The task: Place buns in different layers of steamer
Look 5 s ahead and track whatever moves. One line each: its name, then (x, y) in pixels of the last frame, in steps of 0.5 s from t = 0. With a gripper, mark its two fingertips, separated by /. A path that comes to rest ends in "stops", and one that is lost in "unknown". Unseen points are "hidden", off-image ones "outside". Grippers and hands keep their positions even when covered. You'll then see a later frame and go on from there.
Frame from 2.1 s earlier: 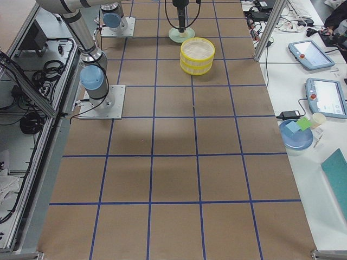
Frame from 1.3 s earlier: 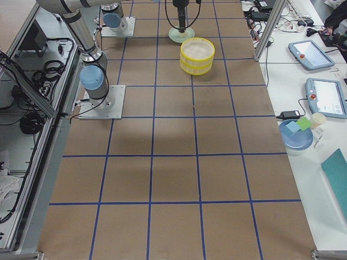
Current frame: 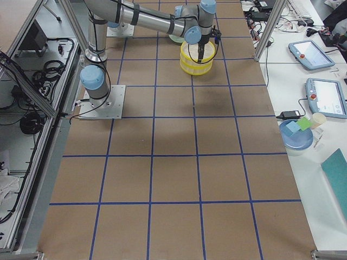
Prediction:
yellow steamer layer with cloth liner: (197, 52) (198, 51) (198, 51) (193, 44) (185, 33) (180, 27) (175, 22) (174, 22) (175, 24) stops
cream bun: hidden hidden hidden hidden hidden hidden hidden hidden hidden (199, 34) (202, 43)
robot's left gripper: outside (188, 3)/(190, 9) (189, 17)/(190, 22) (187, 25)/(188, 30) (186, 29)/(187, 34) (185, 31)/(186, 35) (186, 33)/(186, 34) (189, 29)/(189, 30) (195, 26)/(195, 27) (201, 32)/(201, 32) (204, 40)/(204, 40)
robot's right gripper: (200, 53)/(199, 63) (200, 59)/(200, 67) (199, 64)/(199, 65) (194, 54)/(194, 55) (182, 39)/(182, 40) (173, 32)/(173, 33) (174, 31)/(174, 32) (176, 32)/(175, 33) (175, 34)/(175, 35) stops

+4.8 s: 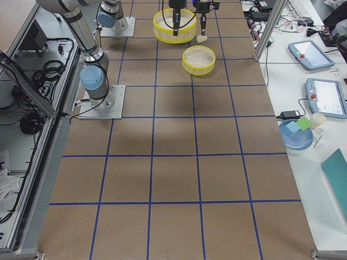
yellow steamer layer with cloth liner: (175, 26) (175, 27) (175, 27) (180, 32) (191, 40) (202, 49) (203, 52) (202, 53) (200, 53) stops
cream bun: (202, 38) (202, 48) (202, 57) (202, 62) hidden hidden hidden hidden hidden hidden hidden
robot's left gripper: (203, 36)/(203, 36) (203, 44)/(203, 44) (203, 44)/(203, 45) (204, 29)/(205, 33) (199, 15)/(198, 22) (190, 19)/(187, 26) (186, 24)/(182, 29) (184, 27)/(181, 32) (184, 29)/(181, 33) (185, 29)/(184, 30) (191, 22)/(190, 23)
robot's right gripper: (175, 36)/(175, 36) (176, 36)/(176, 37) (176, 37)/(176, 37) (180, 37)/(180, 38) (198, 47)/(198, 48) (202, 58)/(202, 59) (203, 62)/(203, 63) (201, 63)/(201, 64) (200, 64)/(200, 65) stops

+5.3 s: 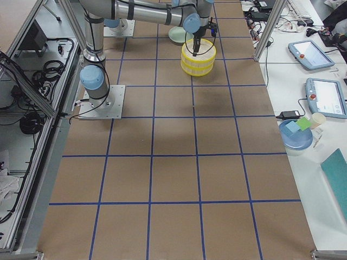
brown bun: hidden hidden (199, 32) (202, 39) (203, 45) (203, 51) (204, 56) stops
robot's left gripper: (193, 18)/(193, 18) (197, 18)/(197, 19) (200, 29)/(200, 29) (202, 39)/(202, 39) (204, 41)/(204, 42) (202, 34)/(203, 36) (201, 16)/(201, 21) outside/(192, 3) outside outside outside
robot's right gripper: (195, 51)/(195, 57) (185, 28)/(184, 38) (178, 22)/(178, 32) (182, 25)/(181, 35) stops

